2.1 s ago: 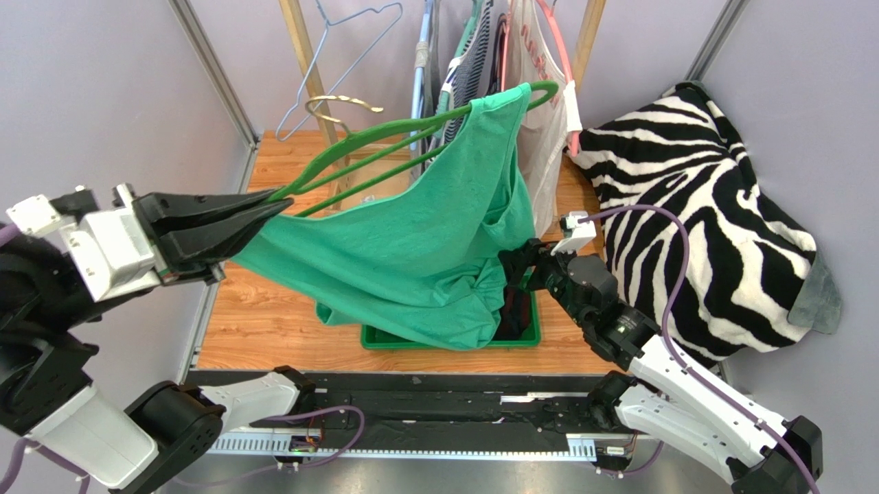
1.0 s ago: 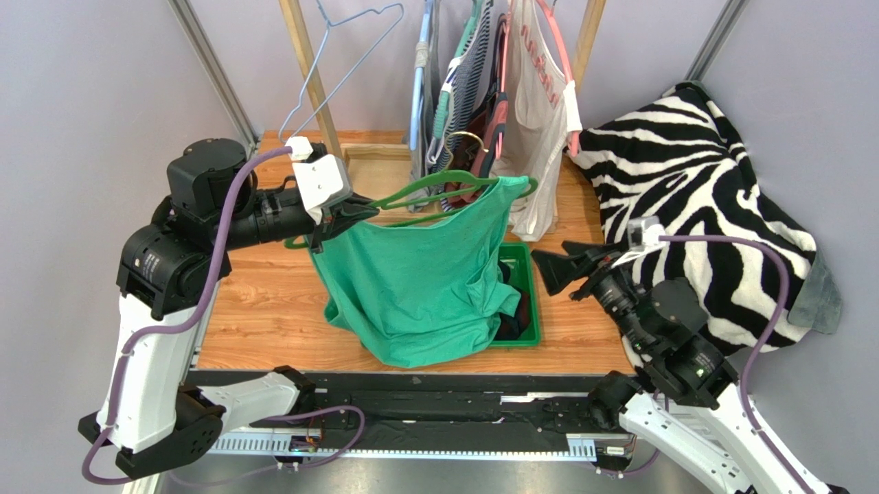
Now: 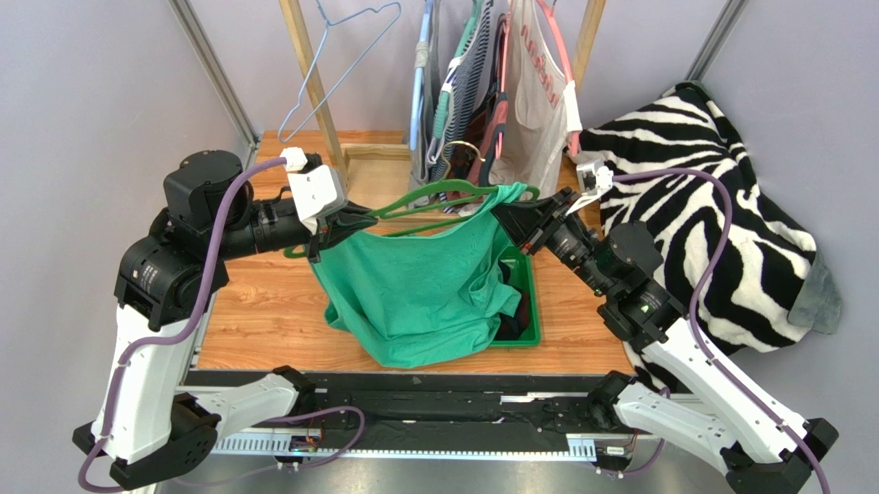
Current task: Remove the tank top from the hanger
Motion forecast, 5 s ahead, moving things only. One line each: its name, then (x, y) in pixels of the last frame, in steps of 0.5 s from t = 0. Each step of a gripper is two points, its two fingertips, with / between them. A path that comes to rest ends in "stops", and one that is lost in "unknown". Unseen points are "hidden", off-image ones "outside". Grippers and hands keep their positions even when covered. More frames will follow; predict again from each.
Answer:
green tank top: (420, 287) (419, 283) (418, 284) (415, 288) (419, 297) (419, 305) (418, 305) (436, 291) (439, 288) stops
green hanger: (420, 210) (405, 217) (398, 215) (413, 192) (450, 208) (453, 242) (456, 254) (495, 236) (510, 239) (511, 239) (519, 241)
robot's left gripper: (377, 217)/(377, 219) (361, 231)/(361, 232) (350, 227)/(351, 228) (364, 204)/(364, 205) (408, 205)/(408, 206) (412, 239)/(412, 240) (408, 240)/(408, 241) (389, 154)/(406, 213) (392, 209)/(411, 253) (411, 216)/(420, 233) (414, 216)/(414, 216)
robot's right gripper: (490, 205)/(493, 204) (528, 196)/(528, 196) (532, 204)/(532, 204) (501, 248)/(517, 243) (540, 234)/(560, 209) (510, 240)/(524, 216) (494, 252)/(494, 251) (524, 247)/(524, 247) (539, 250)/(539, 250) (538, 250)/(538, 250) (548, 251)/(548, 250)

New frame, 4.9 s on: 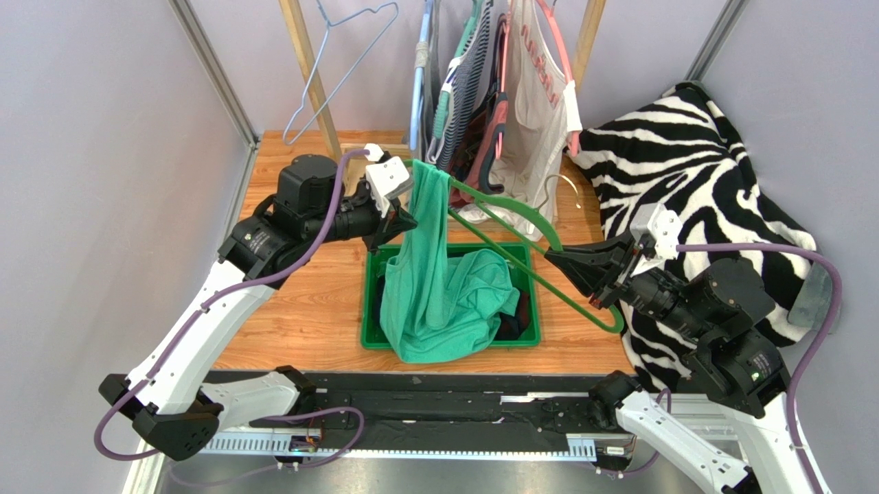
green tank top: (441, 287) (445, 264) (445, 271) (444, 292) (439, 299) stops
green hanger: (516, 239) (532, 254) (561, 256) (554, 257) (522, 270) (496, 287) (481, 298) (472, 289) (408, 206) (331, 108) (320, 91)
robot's left gripper: (417, 224)/(417, 224) (396, 149)/(396, 149) (407, 157)/(407, 157) (409, 268)/(410, 273) (399, 235)/(412, 278) (397, 227)/(399, 284) (411, 271)/(405, 315) (408, 284)/(408, 284) (344, 248)/(344, 248) (276, 223)/(276, 223) (287, 148)/(287, 148)
robot's right gripper: (545, 250)/(546, 249) (564, 264)/(564, 263) (621, 297)/(621, 297) (559, 267)/(559, 266) (540, 274)/(540, 273) (523, 299)/(523, 299) (517, 301)/(517, 300) (513, 294)/(513, 293) (537, 243)/(569, 204) (426, 312)/(434, 285) (413, 329)/(428, 296)

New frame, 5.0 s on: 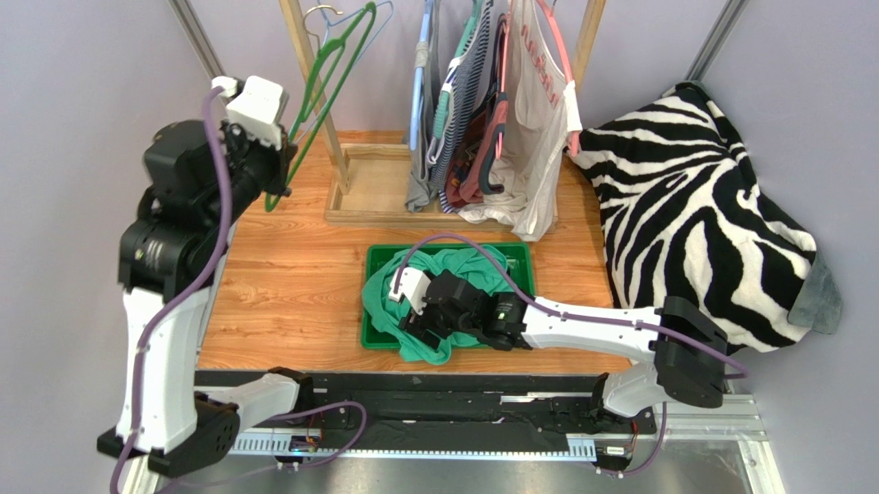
green hanger: (320, 91) (339, 82) (351, 70) (350, 56) (346, 52) (354, 57) (365, 60) (369, 54) stops
robot's left gripper: (293, 146)/(293, 146) (322, 105)/(322, 105) (330, 98)/(330, 98) (333, 84)/(333, 84) (330, 80)/(330, 80) (347, 91)/(347, 91) (324, 101)/(342, 107) (338, 70)/(386, 101) (401, 52)/(444, 70) (414, 55)/(424, 58) (410, 54)/(420, 58)
robot's right gripper: (415, 328)/(428, 300) (438, 283)/(444, 277) (446, 280)/(450, 276) (445, 288)/(450, 283) (443, 280)/(447, 277) (445, 280)/(448, 277) (441, 265)/(457, 251) (451, 254)/(470, 241) (463, 257)/(481, 245) (476, 263)/(490, 254) (490, 259)/(503, 252)

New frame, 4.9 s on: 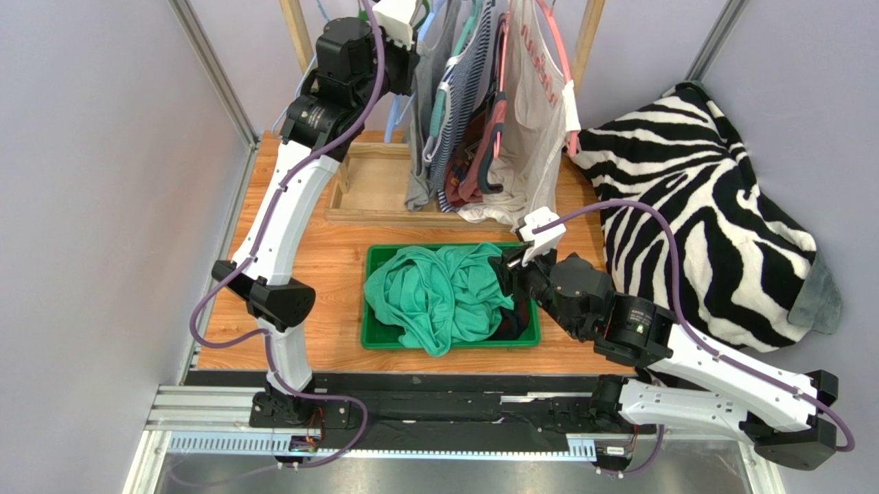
gray tank top: (426, 110) (427, 107) (426, 105) (422, 101) (397, 112) (376, 101) (385, 141) (437, 160) (463, 153) (456, 195) (452, 229)
light blue plastic hanger: (412, 62) (413, 59) (410, 55) (400, 52) (373, 73) (329, 50) (269, 34) (325, 25) (377, 32) (416, 107) (436, 160)
robot's left gripper: (412, 54)/(419, 57) (412, 68)/(417, 71) (408, 64)/(408, 64) (395, 51)/(395, 51) (351, 93)/(351, 93) (282, 80)/(282, 80) (173, 102)/(173, 102) (254, 81)/(254, 81) (315, 55)/(315, 55) (337, 148)/(337, 148) (368, 191)/(368, 191)
robot's right gripper: (490, 259)/(502, 252) (491, 261)/(503, 255) (496, 263)/(505, 258) (498, 264)/(506, 260) (507, 265)/(515, 261) (511, 263)/(519, 259) (515, 263)/(523, 258) (504, 260)/(512, 256) (525, 247)/(531, 244) (561, 227)/(586, 219) (507, 210)/(546, 189)

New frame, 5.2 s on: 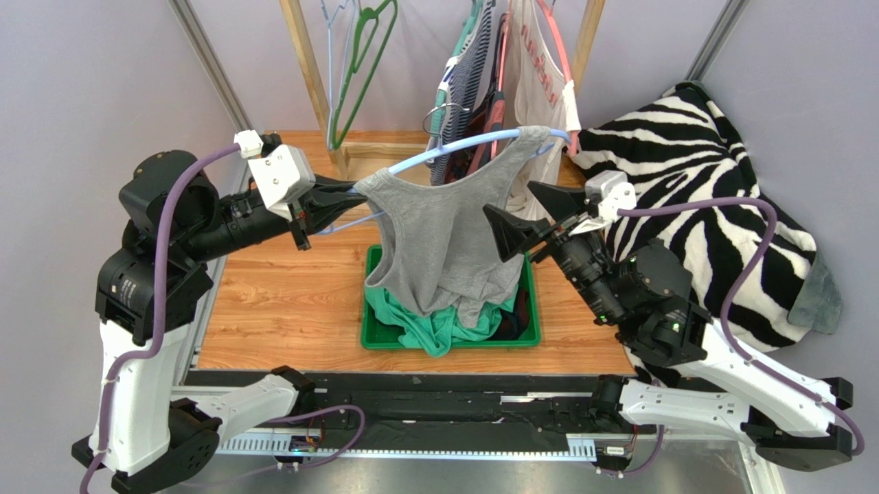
gray tank top: (452, 235) (448, 240) (449, 240) (468, 233) (465, 237) (461, 243) (471, 237) (467, 242) (462, 241) (458, 247) (455, 263)
light blue plastic hanger: (437, 169) (434, 180) (434, 181) (434, 180) (434, 180) (428, 188) (413, 193) (417, 187) (427, 174) (422, 179) (412, 211)
robot's left gripper: (366, 193)/(366, 193) (359, 206)/(359, 206) (360, 207)/(360, 207) (362, 206)/(362, 206) (363, 198)/(363, 198) (358, 199)/(358, 199) (355, 198)/(355, 198) (343, 179)/(343, 179) (361, 154)/(361, 154) (352, 160)/(352, 160) (340, 185)/(340, 185)
robot's right gripper: (485, 206)/(527, 184) (480, 186)/(518, 167) (495, 163)/(495, 163) (574, 152)/(574, 152) (555, 174)/(555, 174) (557, 194)/(557, 194) (562, 191)/(562, 191) (534, 229)/(534, 229) (482, 232)/(510, 218) (545, 254)/(584, 225) (560, 233)/(604, 202)

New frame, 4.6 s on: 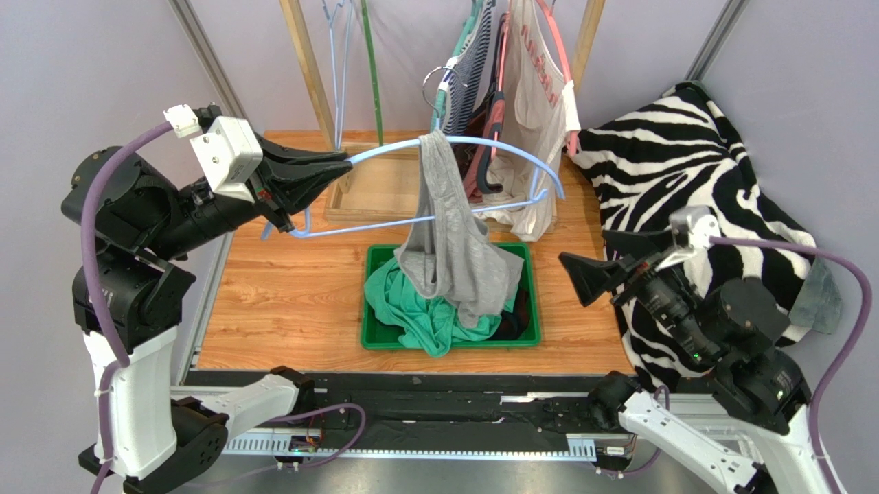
gray tank top: (457, 250) (455, 266) (455, 278) (455, 279) (458, 274) (452, 261) (450, 261) (469, 265) (469, 269) (458, 268) (454, 262)
light blue plastic hanger: (420, 181) (411, 216) (413, 235) (417, 241) (422, 200) (417, 169) (414, 172) (454, 188) (454, 196) (424, 193) (412, 184)
robot's left gripper: (349, 160)/(349, 160) (343, 190)/(343, 190) (353, 212)/(353, 212) (348, 215)/(348, 215) (350, 157)/(364, 203) (416, 205)/(418, 212) (433, 198)/(433, 198) (389, 145)/(389, 145) (405, 173)/(410, 187) (410, 184)/(422, 215) (409, 186)/(424, 214)
robot's right gripper: (558, 253)/(599, 232) (557, 222)/(601, 183) (482, 242)/(494, 186) (493, 230)/(493, 227) (489, 196)/(491, 194) (489, 170)/(491, 167) (481, 175)/(483, 172) (521, 200)/(523, 198) (563, 213)/(565, 210) (489, 199)/(491, 196) (475, 188)/(477, 185)

